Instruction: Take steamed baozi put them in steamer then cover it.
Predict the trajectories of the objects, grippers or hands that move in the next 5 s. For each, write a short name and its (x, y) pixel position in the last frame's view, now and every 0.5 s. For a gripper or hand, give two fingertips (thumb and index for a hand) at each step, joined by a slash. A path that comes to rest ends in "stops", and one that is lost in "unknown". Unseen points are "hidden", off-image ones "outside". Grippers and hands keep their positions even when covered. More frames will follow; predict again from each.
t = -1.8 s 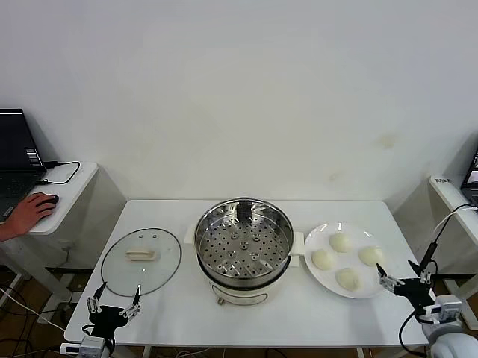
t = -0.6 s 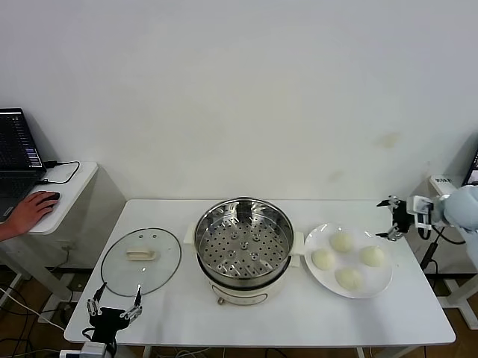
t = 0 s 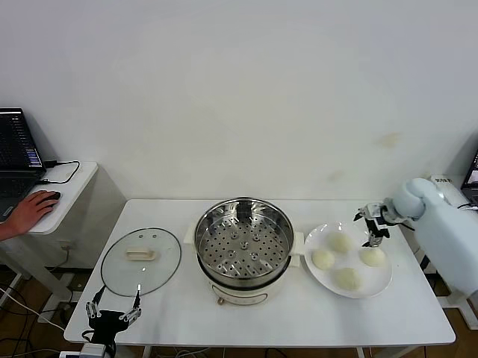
white baozi: (341, 242) (341, 242) (341, 241) (340, 241) (340, 225) (309, 196) (267, 186) (242, 196) (237, 210) (238, 221) (240, 223)
human hand: (34, 194)/(47, 191) (31, 195)/(44, 192) (17, 191)/(28, 187) (3, 187)/(13, 182) outside (0, 194)/(2, 190) (0, 190)/(7, 189) (0, 190)/(10, 190) (0, 192)/(10, 190) outside outside
robot's right gripper: (353, 224)/(360, 248) (347, 230)/(353, 253) (342, 233)/(348, 256) (341, 234)/(345, 250) (339, 213)/(343, 229) (299, 178)/(307, 194) (246, 181)/(263, 194) (231, 195)/(250, 201) (229, 212)/(249, 216) (230, 221)/(249, 225) (234, 218)/(256, 224)

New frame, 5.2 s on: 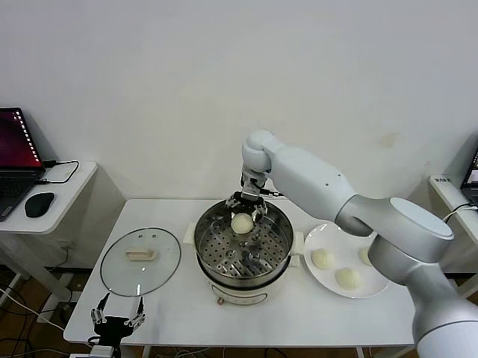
white baozi: (323, 259) (323, 259) (323, 259) (323, 259) (323, 259) (323, 259) (323, 259) (323, 259) (323, 259) (327, 244) (316, 213)
human hand: outside outside (0, 189)/(7, 183) outside (0, 194)/(4, 190) (0, 193)/(5, 190) (0, 194)/(6, 192) (0, 195)/(5, 192) (0, 195)/(4, 193) (0, 191)/(7, 188) (0, 191)/(5, 188)
robot's right gripper: (232, 214)/(257, 223) (243, 186)/(266, 206) (303, 180)/(313, 206) (334, 208)/(338, 233) (332, 233)/(335, 258) (328, 243)/(331, 266) (326, 246)/(329, 269) (325, 247)/(328, 270) (328, 252)/(329, 269) (331, 236)/(332, 252) (316, 201)/(319, 218)

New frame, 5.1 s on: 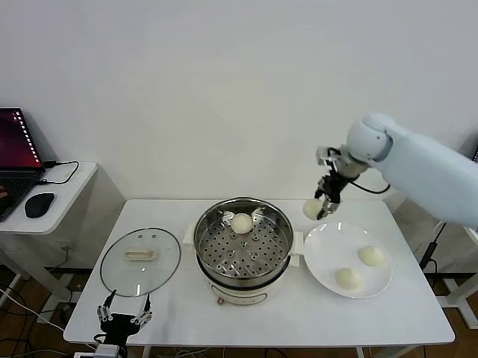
white baozi: (314, 209) (275, 203) (243, 224) (229, 237) (219, 241) stops
robot's right gripper: (312, 197)/(315, 215) (272, 196)/(275, 215) (242, 220)/(246, 237) (227, 230)/(231, 248) (218, 233)/(221, 251) (222, 223)/(227, 248) (274, 204)/(281, 231) (336, 219)/(342, 245) (352, 249)/(359, 275) (348, 261)/(354, 286) (349, 266)/(355, 291)

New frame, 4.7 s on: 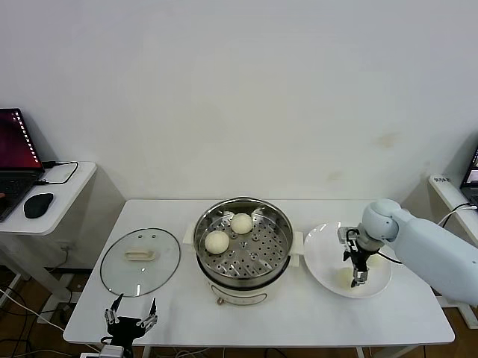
white baozi: (348, 278) (348, 278) (351, 270) (352, 252) (325, 209) (287, 199) (261, 219) (249, 245) (244, 258) (242, 262) (240, 265)
human hand: (0, 196)/(4, 195) (0, 195)/(4, 193) (0, 195)/(4, 193) (0, 195)/(4, 193) (0, 195)/(5, 194) (0, 193)/(5, 190) (0, 190)/(7, 186) (0, 189)/(9, 185) (12, 192)/(25, 189) (33, 199)/(50, 196) (50, 204)/(70, 203)
robot's right gripper: (347, 263)/(353, 288) (349, 267)/(355, 292) (353, 270)/(357, 289) (355, 240)/(359, 260) (323, 191)/(331, 211) (278, 186)/(295, 203) (250, 216)/(272, 226) (237, 244)/(260, 249) (232, 262)/(256, 265) (227, 265)/(257, 270) (241, 218)/(269, 234)

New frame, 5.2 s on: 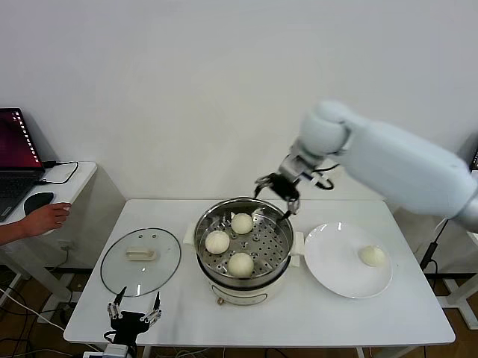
white baozi: (372, 256) (372, 256) (372, 256) (372, 256) (372, 256) (372, 256) (371, 255) (367, 242) (332, 210) (295, 198) (266, 211)
robot's left gripper: (126, 287)/(158, 292) (128, 290)/(160, 296) (129, 294)/(161, 298) (127, 296)/(159, 301) (129, 298)/(160, 303) (128, 299)/(160, 304) (129, 299)/(161, 304) (129, 297)/(160, 303) (122, 289)/(155, 294) (118, 279)/(151, 284) (118, 276)/(151, 280)
robot's right gripper: (263, 198)/(285, 221) (336, 197)/(343, 224) (364, 222)/(368, 248) (368, 236)/(373, 260) (373, 243)/(377, 266) (372, 245)/(376, 268) (372, 247)/(375, 265) (370, 237)/(371, 253) (333, 201)/(335, 218) (296, 191)/(298, 209) (266, 205)/(268, 222)

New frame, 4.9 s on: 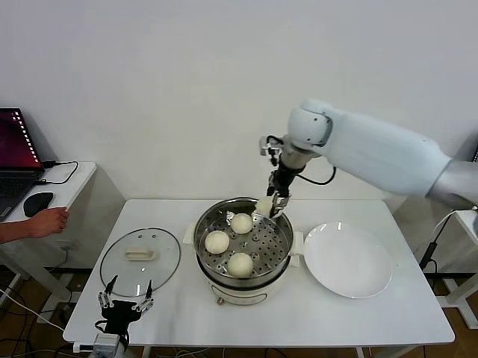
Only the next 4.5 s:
white baozi: (267, 207) (262, 228) (263, 238) stops
human hand: (54, 209)/(66, 208) (54, 209)/(66, 208) (54, 209)/(69, 209) (31, 195)/(45, 192) (25, 193)/(36, 190) (25, 194)/(37, 191) (25, 194)/(40, 191) (26, 194)/(41, 191) (26, 194)/(41, 191) (23, 194)/(37, 191)
robot's left gripper: (117, 276)/(151, 280) (120, 276)/(153, 281) (121, 277)/(154, 282) (122, 278)/(155, 283) (125, 280)/(158, 284) (124, 280)/(158, 284) (122, 276)/(156, 279) (116, 268)/(150, 273) (116, 252)/(145, 264) (133, 245)/(143, 261)
robot's right gripper: (270, 201)/(272, 218) (262, 225)/(264, 241) (265, 233)/(267, 249) (267, 221)/(269, 245) (278, 170)/(271, 195) (331, 139)/(309, 158) (370, 166)/(341, 172) (392, 219)/(363, 217) (402, 243)/(372, 239) (403, 252)/(373, 248)

